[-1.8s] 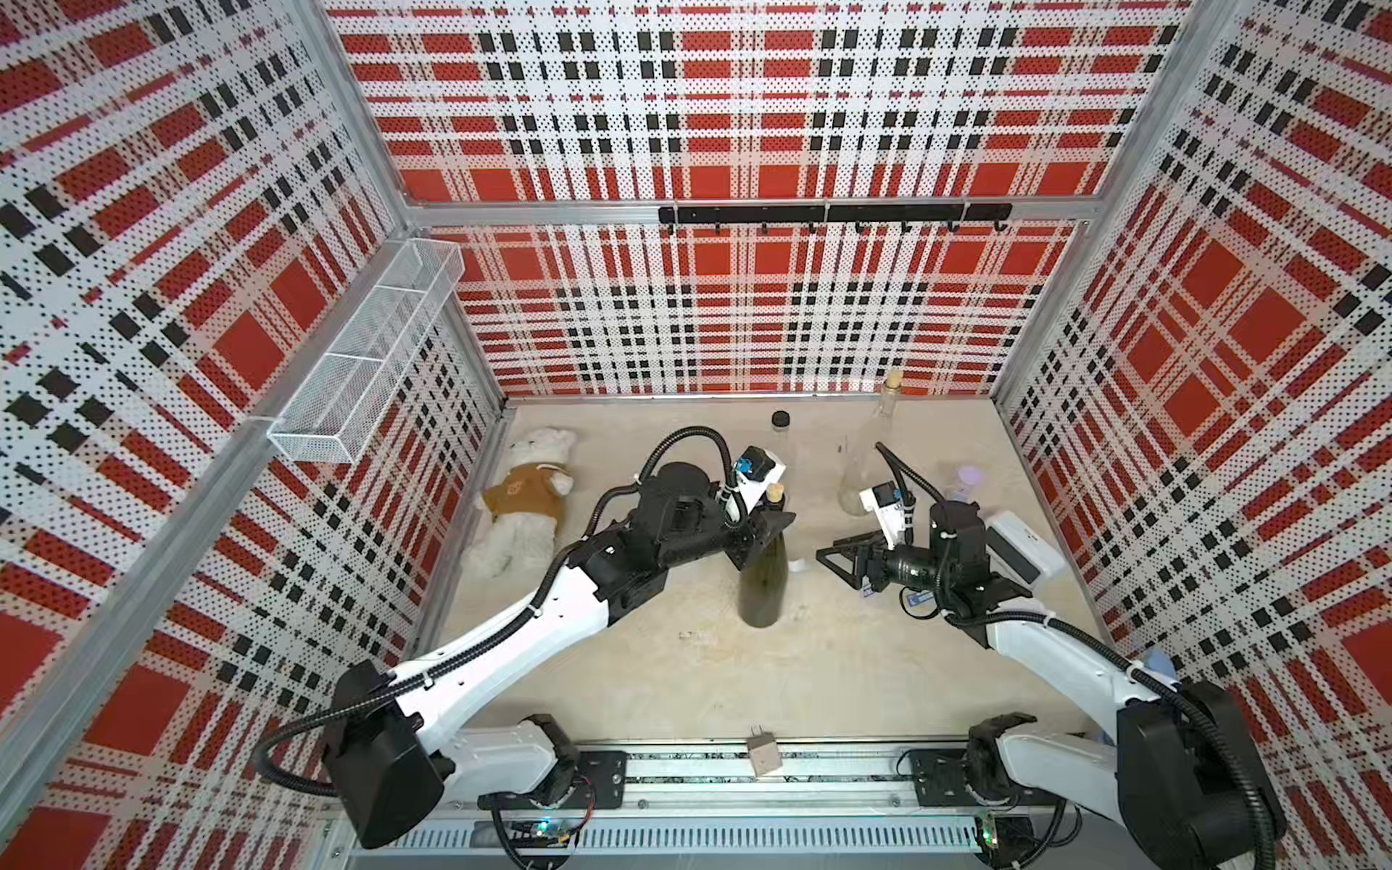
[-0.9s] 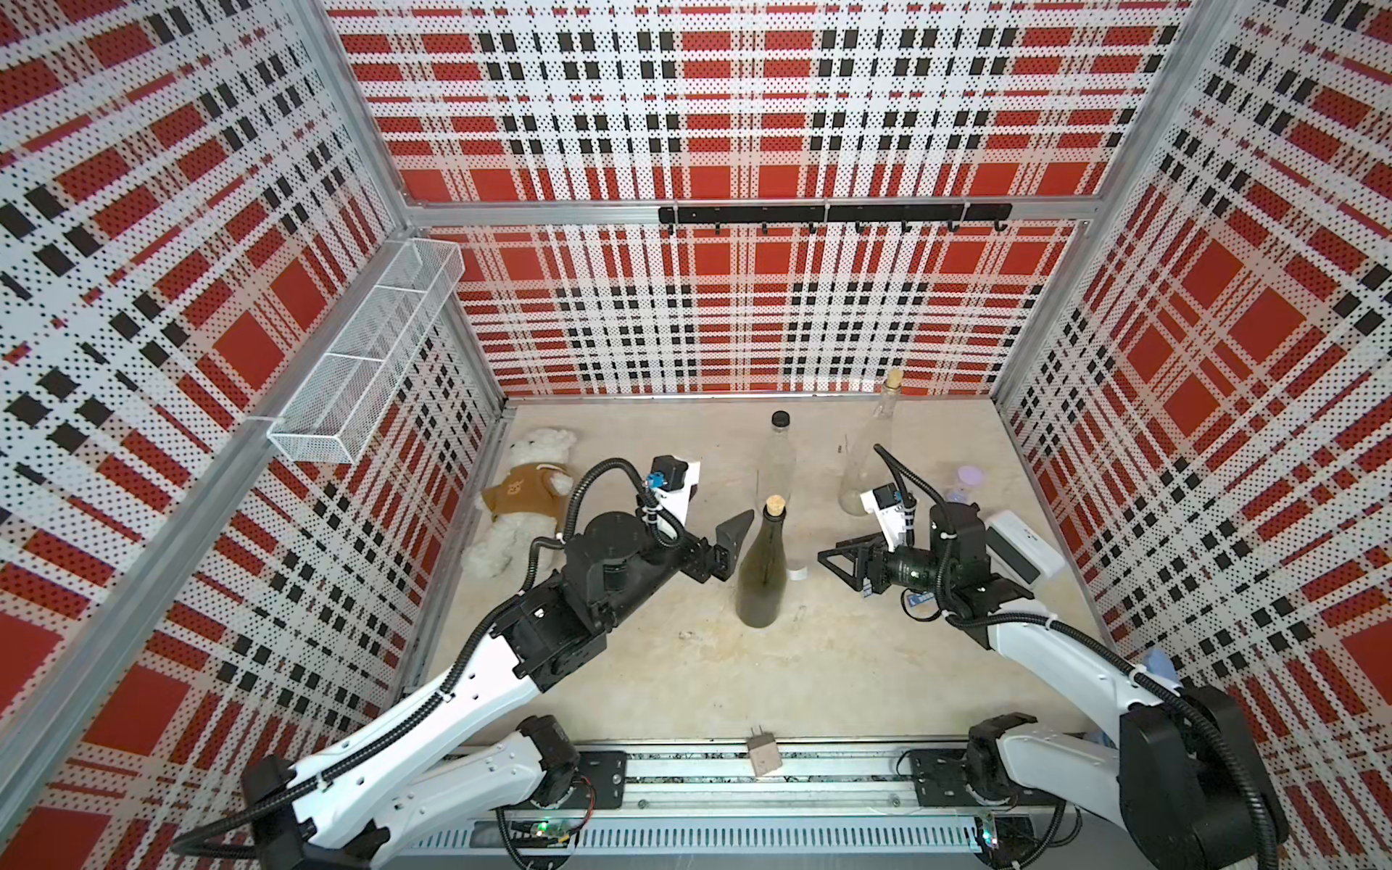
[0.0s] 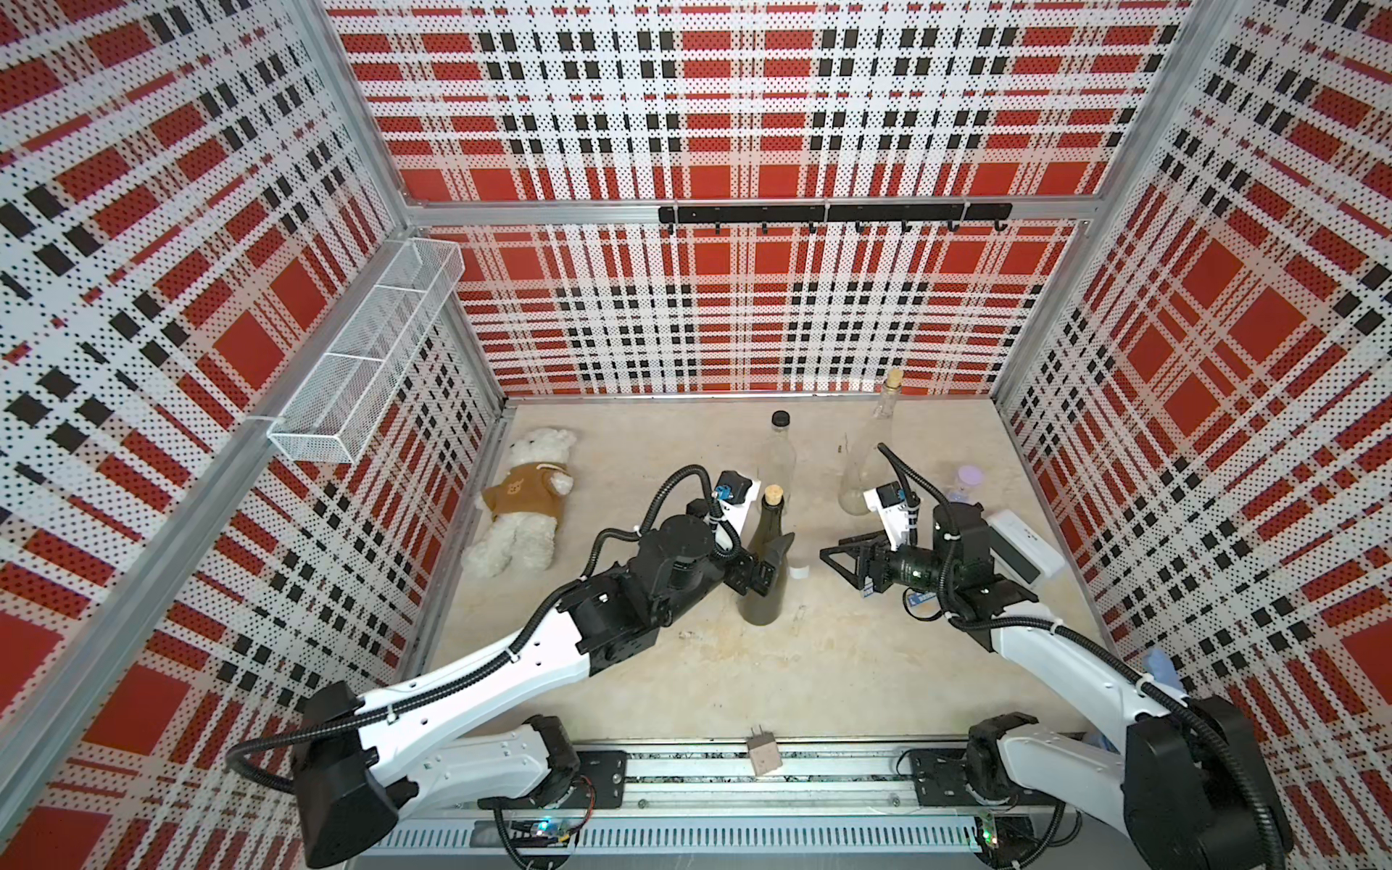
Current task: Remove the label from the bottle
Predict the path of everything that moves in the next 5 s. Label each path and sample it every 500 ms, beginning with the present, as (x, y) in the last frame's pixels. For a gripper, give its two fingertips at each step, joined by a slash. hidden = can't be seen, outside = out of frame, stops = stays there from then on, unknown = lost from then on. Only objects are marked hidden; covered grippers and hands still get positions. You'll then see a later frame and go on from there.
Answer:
robot's left gripper: (738, 505)/(791, 537) (753, 500)/(792, 522) (762, 501)/(783, 514) (760, 501)/(775, 513) (752, 506)/(764, 520) (765, 509)/(774, 525) stops
robot's right gripper: (821, 555)/(838, 545) (823, 553)/(841, 543) (825, 553)/(843, 543) (824, 558)/(841, 547) (821, 578)/(835, 563) (806, 589)/(822, 572) (789, 601)/(804, 582) (783, 597)/(792, 584) stops

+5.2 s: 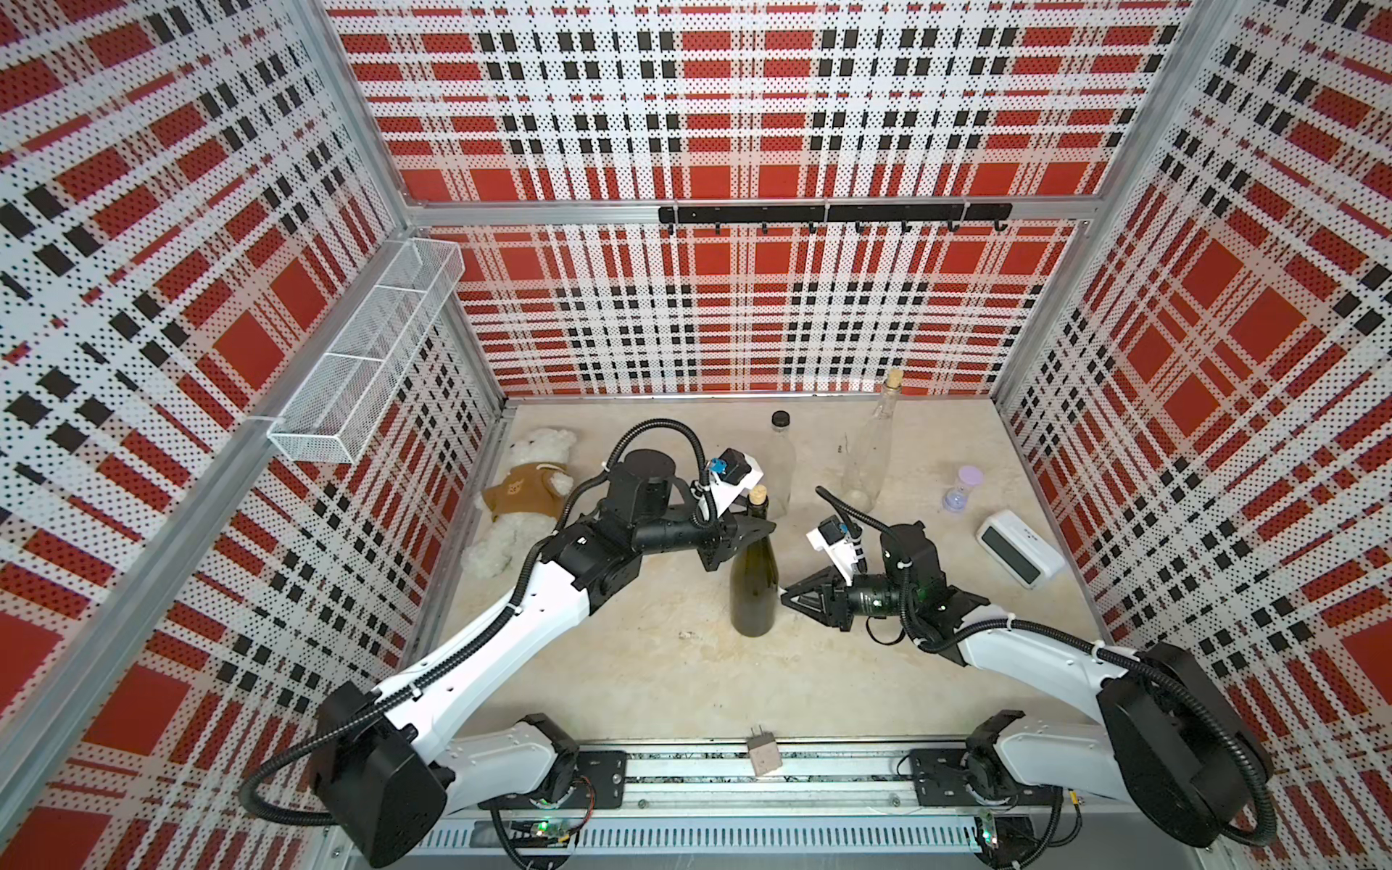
blue and white label: (785, 592) (785, 589) (792, 584) (798, 579) (802, 571) (818, 554) (824, 560) (827, 573) (828, 583) stops
robot's right gripper: (781, 601)/(785, 595) (787, 596)/(787, 595) (799, 588)/(800, 588) (809, 580)/(809, 579) (817, 573)/(817, 573) (820, 563)/(820, 562) (844, 568)/(845, 568) (839, 579)/(839, 579) (831, 584)/(834, 583) (820, 588)/(831, 584) (814, 589)/(832, 582)

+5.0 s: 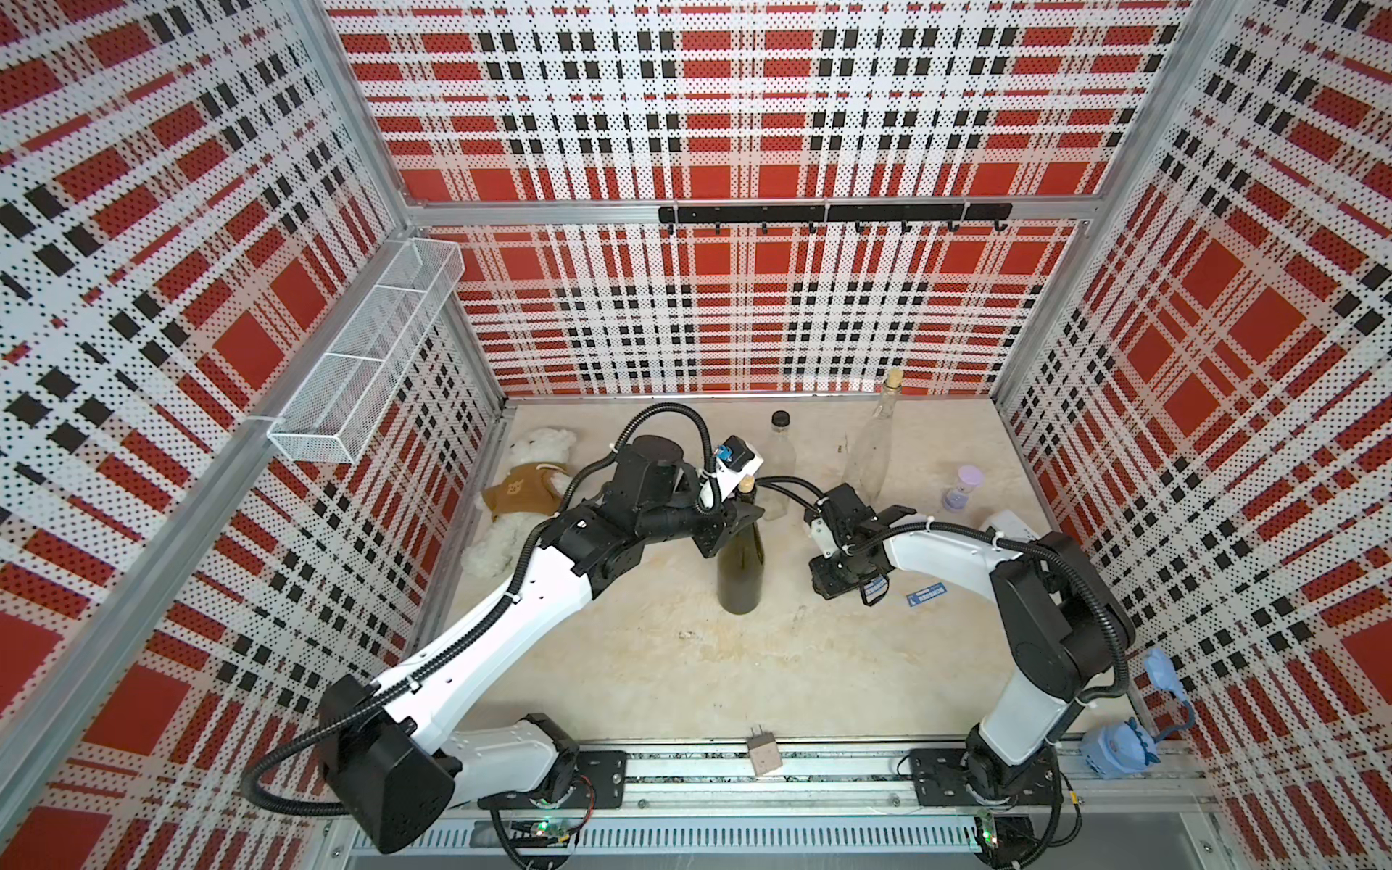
dark green glass bottle: (742, 557) (742, 557) (742, 557) (742, 555) (713, 524) (704, 503) (694, 483) stops
robot's left gripper: (749, 496)/(760, 512) (750, 496)/(761, 511) (750, 496)/(761, 511) (748, 494)/(759, 509) (721, 469)/(735, 482) (697, 424)/(713, 433) (688, 416)/(703, 423) (675, 405)/(713, 424) (650, 396)/(702, 417) (658, 460)/(713, 483) (700, 526)/(731, 536)

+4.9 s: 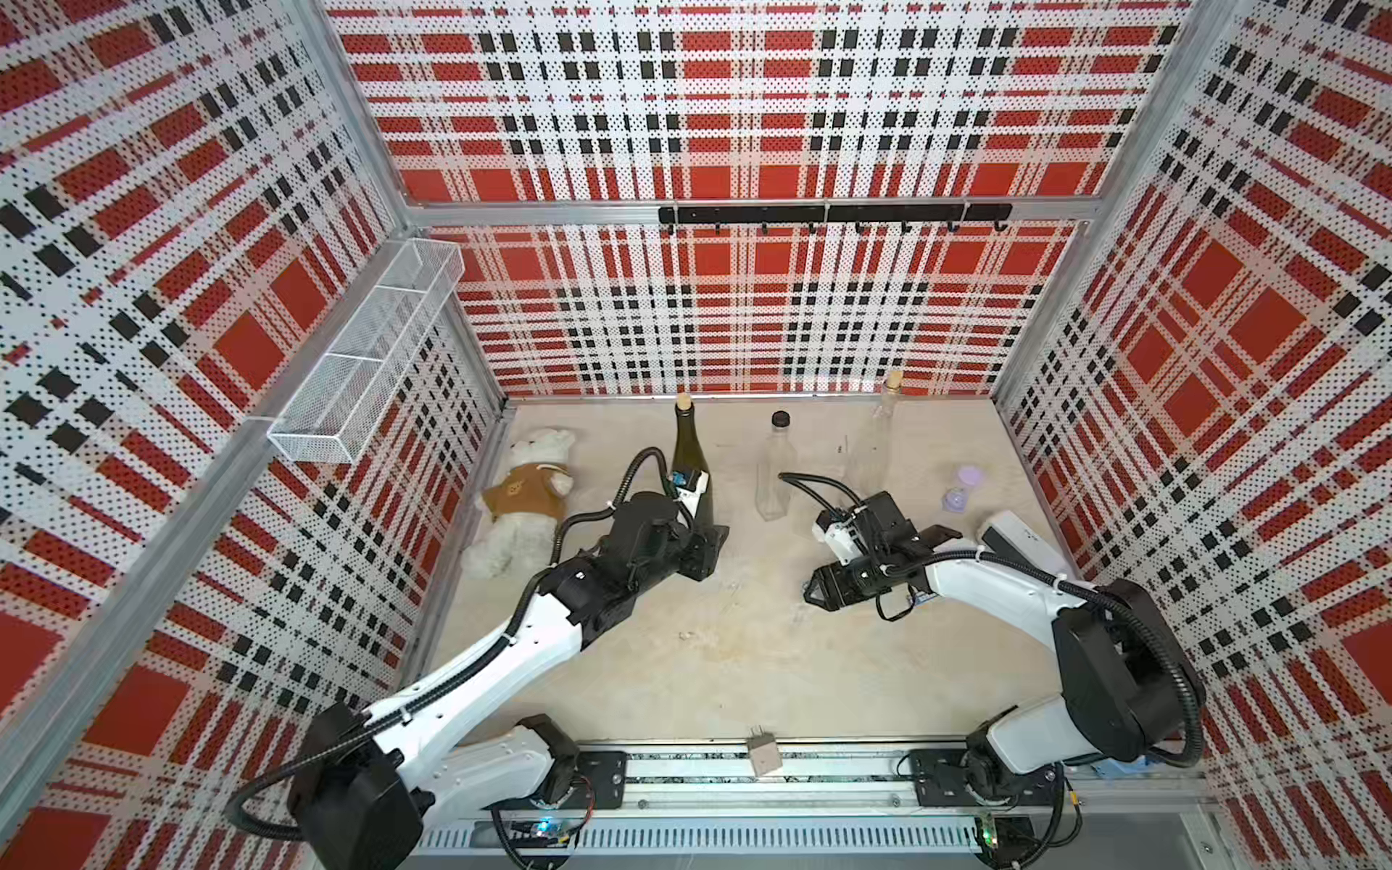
robot's left gripper: (695, 519)/(727, 530) (733, 551)/(764, 563) (763, 560)/(787, 576) (774, 579)/(794, 597) (781, 590)/(792, 601) (785, 592)/(793, 599) (781, 594)/(794, 607) (784, 593)/(798, 608) (773, 572)/(800, 597) (773, 575)/(800, 593) (763, 559)/(788, 571)
robot's right gripper: (805, 598)/(831, 590) (792, 611)/(811, 595) (789, 617)/(806, 599) (788, 616)/(804, 598) (789, 617)/(805, 599) (790, 619)/(807, 601) (793, 622)/(810, 605) (796, 621)/(813, 602) (794, 607)/(813, 588) (794, 589)/(815, 568) (792, 592)/(813, 570)

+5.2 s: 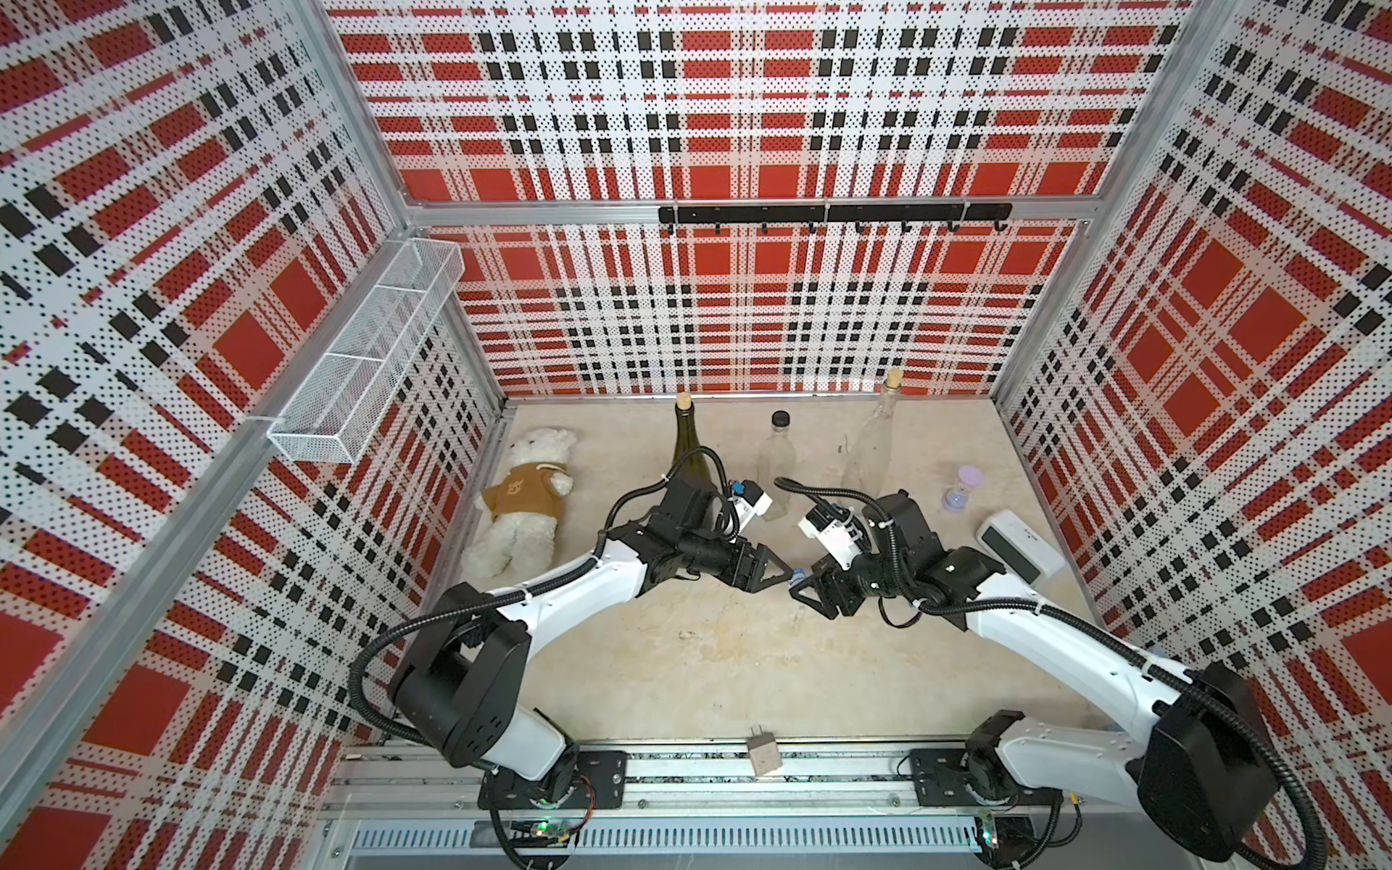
blue and white label: (800, 576) (797, 580) (796, 586) (789, 608) (772, 648) stops
robot's left gripper: (768, 565)/(792, 576) (776, 577)/(791, 584) (784, 578)/(797, 585) (793, 591)/(795, 592) (759, 557)/(770, 562) (701, 521)/(738, 534) (627, 507)/(677, 513) (563, 529)/(611, 512) stops
robot's right gripper: (791, 594)/(811, 571) (788, 597)/(808, 574) (786, 598)/(807, 575) (788, 598)/(808, 574) (791, 594)/(812, 573) (811, 580)/(837, 567) (842, 553)/(872, 549) (796, 625)/(825, 604) (777, 649)/(805, 624) (769, 637)/(798, 613) (779, 638)/(808, 615)

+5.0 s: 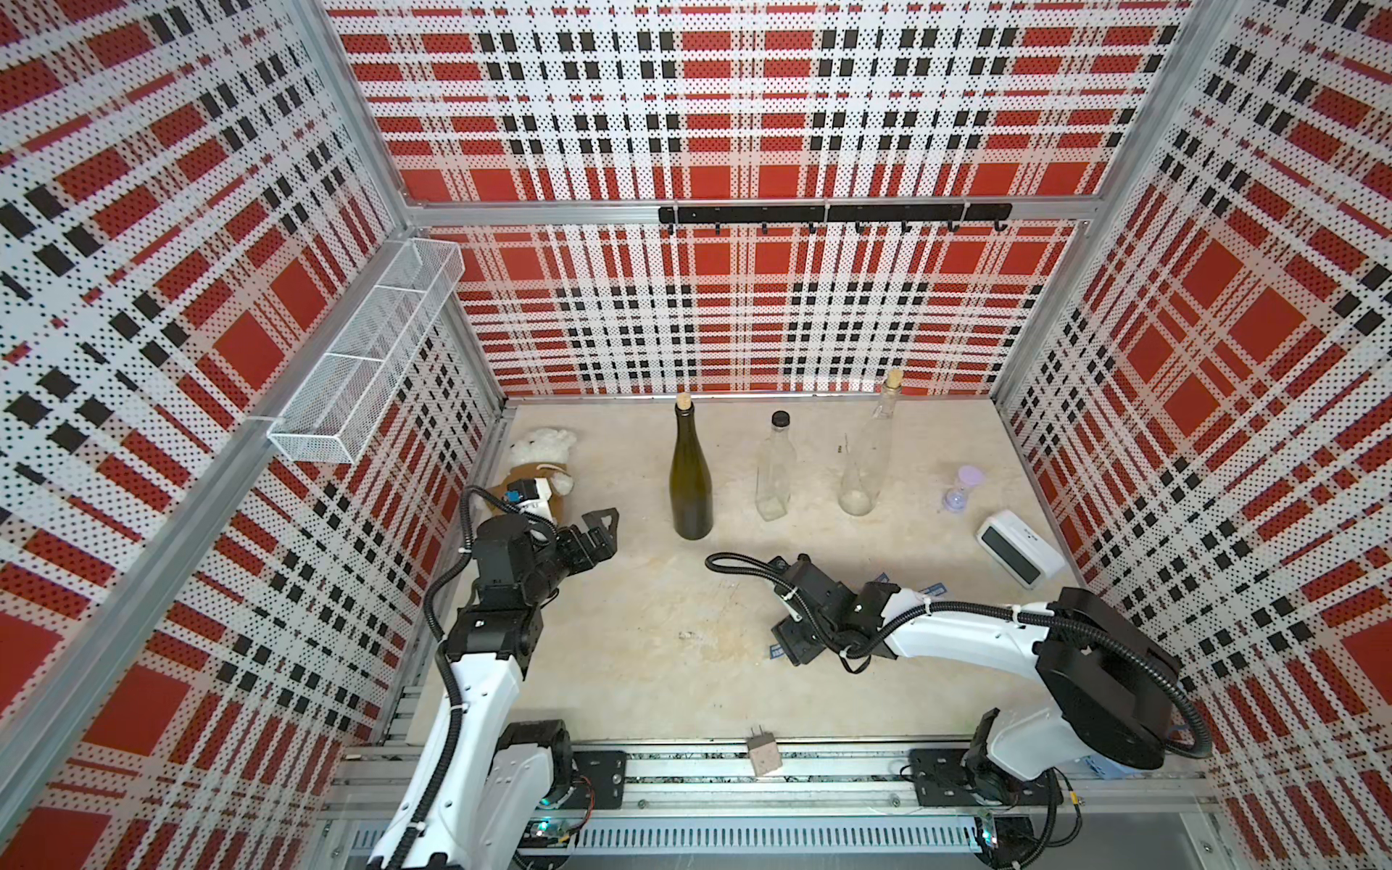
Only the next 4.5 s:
robot's left gripper: (569, 530)/(615, 513) (570, 530)/(616, 513) (570, 530)/(616, 513) (566, 517)/(615, 501) (558, 496)/(611, 488) (546, 492)/(598, 485) (549, 512)/(600, 505) (573, 505)/(626, 507) stops
robot's right gripper: (779, 638)/(808, 615) (789, 637)/(820, 616) (793, 628)/(824, 608) (853, 547)/(889, 542) (905, 507)/(944, 509) (911, 504)/(951, 506) (907, 502)/(955, 503) stops

